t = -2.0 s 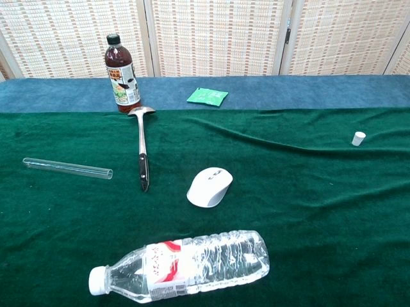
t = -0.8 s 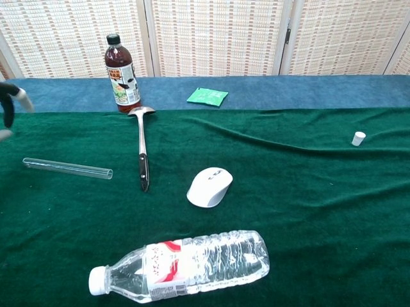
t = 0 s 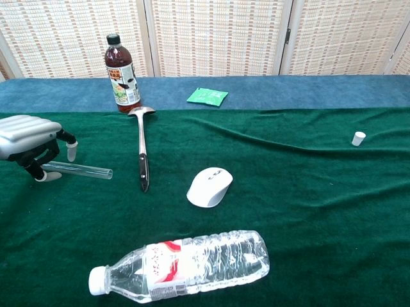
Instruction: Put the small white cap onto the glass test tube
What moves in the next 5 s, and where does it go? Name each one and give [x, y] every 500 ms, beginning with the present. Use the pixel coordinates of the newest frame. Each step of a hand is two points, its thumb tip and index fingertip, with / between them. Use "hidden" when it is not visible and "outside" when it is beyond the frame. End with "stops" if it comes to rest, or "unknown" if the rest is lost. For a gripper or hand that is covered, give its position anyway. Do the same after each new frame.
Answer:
glass test tube: [68, 168] [68, 168] [68, 169] [69, 162] [59, 164] [58, 169] [58, 173] [59, 175] [58, 176] [56, 178] [54, 179]
left robot hand: [60, 175]/[71, 160] [61, 174]/[69, 162] [62, 174]/[67, 162] [63, 168]/[68, 157] [53, 169]/[58, 157] [51, 175]/[56, 164] [51, 178]/[56, 166] [52, 180]/[57, 168] [52, 181]/[57, 170] [49, 183]/[54, 172] [47, 184]/[52, 173]
right robot hand: outside outside outside outside [409, 99]/[388, 90] [389, 102]/[370, 106] [362, 127]/[364, 111] [360, 118]/[365, 116] [375, 139]/[363, 119] [369, 142]/[359, 125] [365, 141]/[356, 130]

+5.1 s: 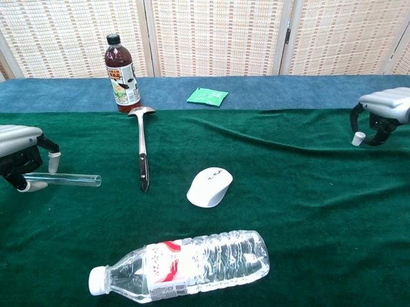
glass test tube: [53, 179] [53, 179] [54, 179] [79, 162] [120, 145] [142, 141] [148, 145] [150, 145] [152, 146] [152, 148] [151, 150]
small white cap: [358, 139] [358, 139] [356, 137] [333, 105] [283, 69] [235, 77] [213, 95] [206, 100] [198, 106] [194, 109] [190, 112]
left robot hand: [46, 184]/[52, 173] [47, 185]/[52, 173] [48, 184]/[53, 174] [72, 169]/[77, 158] [112, 155]/[117, 143] [133, 154]/[139, 143] [140, 157]/[145, 147] [142, 157]/[147, 147] [144, 158]/[148, 149] stops
right robot hand: [364, 141]/[356, 131] [361, 139]/[353, 131] [359, 137]/[353, 130] [338, 106]/[331, 97] [292, 70]/[281, 59] [244, 77]/[232, 66] [221, 95]/[209, 84] [213, 101]/[201, 90] [205, 106]/[194, 95] [201, 110]/[189, 99] [196, 115]/[185, 104]

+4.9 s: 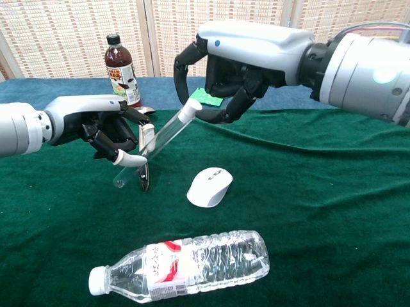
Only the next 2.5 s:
glass test tube: [151, 150] [148, 152] [136, 159] [95, 165] [67, 174] [69, 171]
small white cap: [190, 111] [191, 118] [190, 148] [150, 165] [120, 174] [116, 171]
left robot hand: [146, 161]/[150, 150] [145, 160]/[148, 151] [133, 166]/[137, 156] [95, 170]/[98, 160] [65, 178]/[71, 169] [56, 173]/[71, 166]
right robot hand: [196, 114]/[185, 103] [198, 121]/[186, 110] [213, 134]/[171, 79] [282, 99]/[243, 31] [366, 86]/[337, 16] [393, 90]/[366, 19]

